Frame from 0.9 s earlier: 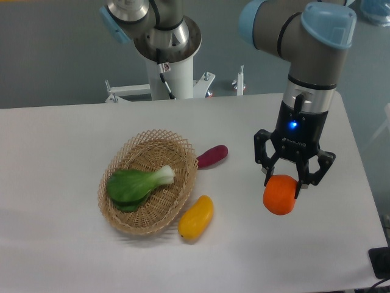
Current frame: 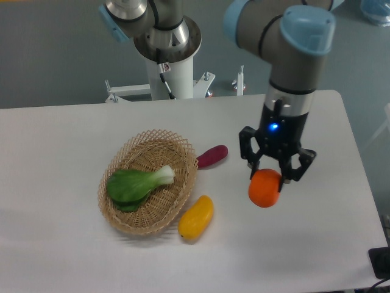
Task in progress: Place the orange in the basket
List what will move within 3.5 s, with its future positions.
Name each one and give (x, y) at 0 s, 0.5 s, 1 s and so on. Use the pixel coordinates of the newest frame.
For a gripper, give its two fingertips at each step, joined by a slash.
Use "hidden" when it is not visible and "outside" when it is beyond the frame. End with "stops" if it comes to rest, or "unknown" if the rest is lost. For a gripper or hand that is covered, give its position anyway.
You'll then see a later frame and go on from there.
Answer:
orange: (264, 188) (218, 189) (172, 190) (144, 194) (140, 202) (136, 210) (144, 212) (147, 212)
gripper: (278, 189)/(259, 181) (222, 178)/(205, 171) (166, 157)/(152, 150) (149, 198)/(137, 192) (146, 208)/(134, 202) (147, 210)/(131, 201) (152, 211)/(125, 196) (169, 216)/(139, 202)

